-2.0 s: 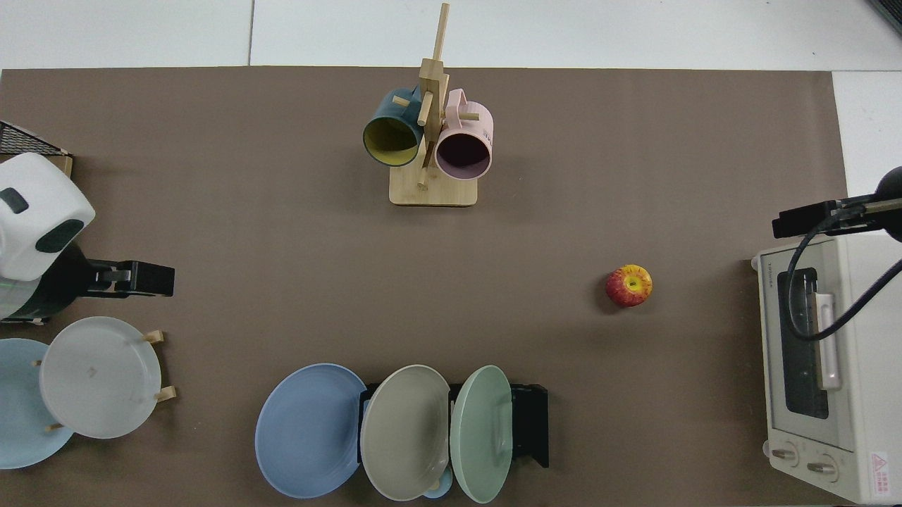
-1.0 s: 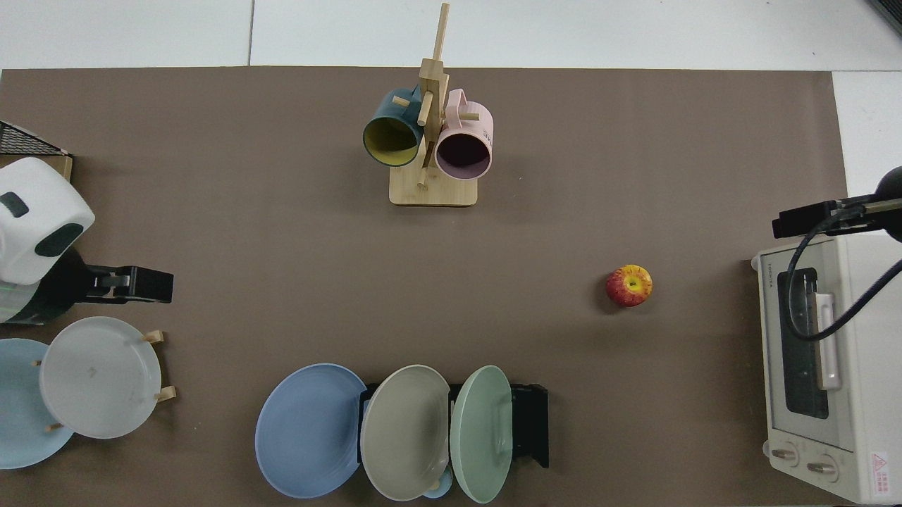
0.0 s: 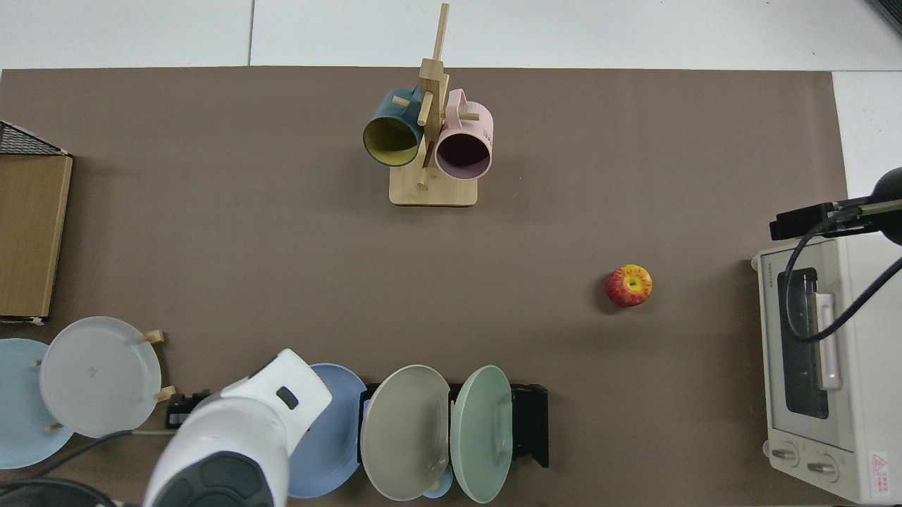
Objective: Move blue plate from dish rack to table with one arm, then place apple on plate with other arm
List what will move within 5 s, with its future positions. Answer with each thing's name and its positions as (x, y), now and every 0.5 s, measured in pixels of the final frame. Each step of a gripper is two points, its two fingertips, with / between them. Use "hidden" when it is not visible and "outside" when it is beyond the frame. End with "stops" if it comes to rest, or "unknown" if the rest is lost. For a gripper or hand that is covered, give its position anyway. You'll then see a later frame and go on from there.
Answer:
blue plate: (310, 430) (310, 430) (310, 430) (310, 430) (315, 424) (303, 416) (305, 321) (386, 289) (443, 295) (442, 301) (437, 304)
red and yellow apple: (629, 284) (629, 284) (629, 284) (629, 284) (629, 284) (630, 283) (674, 269) (722, 262) (738, 259) stops
robot's left gripper: (283, 398)/(208, 398) (292, 420)/(225, 423) (285, 422)/(231, 424) (282, 422)/(244, 423) (269, 424)/(260, 424) (267, 438)/(260, 439) (219, 336)/(212, 337) (330, 287)/(325, 288) (401, 301)/(397, 303) (396, 308)/(392, 310) (395, 302)/(377, 307)
robot's right gripper: (847, 225)/(776, 232) (750, 245)/(683, 244) (690, 269)/(633, 268) (667, 279)/(615, 278) (645, 284)/(597, 283) (637, 283)/(600, 283) (683, 267)/(640, 265) (740, 260)/(688, 260) stops

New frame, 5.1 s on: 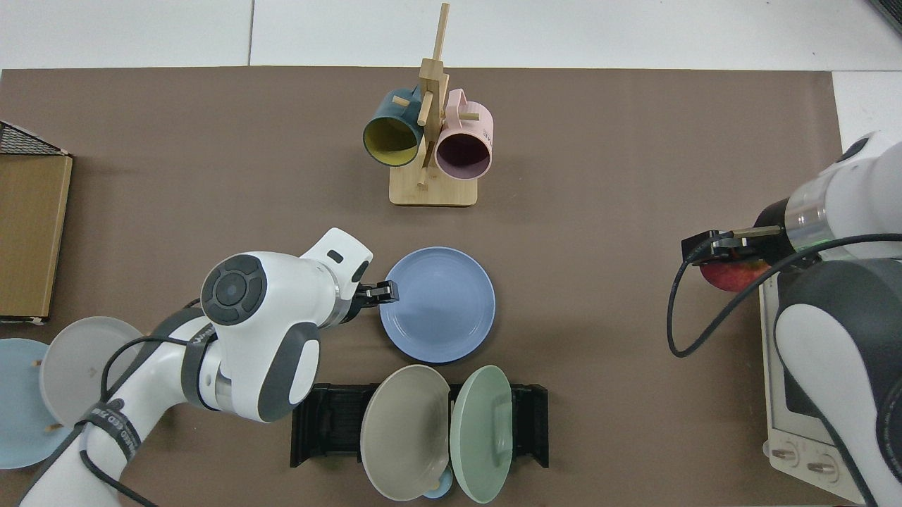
red and yellow apple: (734, 261) (710, 264) (627, 268) (497, 280) hidden hidden hidden (434, 308) stops
robot's left gripper: (391, 297)/(362, 303) (318, 264)/(257, 269) (165, 243)/(88, 245) (154, 246)/(75, 247) (137, 250)/(59, 249) (138, 255)/(60, 254) (132, 247)/(55, 248) (133, 242)/(57, 243) (139, 247)/(63, 247) stops
robot's right gripper: (745, 258)/(693, 259) (732, 262)/(681, 263) (640, 265)/(590, 264) (516, 275)/(472, 269) (455, 308)/(415, 301) (454, 309)/(414, 301) (462, 292)/(408, 281) (609, 236)/(544, 236) (799, 224)/(731, 235) (845, 228)/(773, 237) (850, 220)/(778, 228)

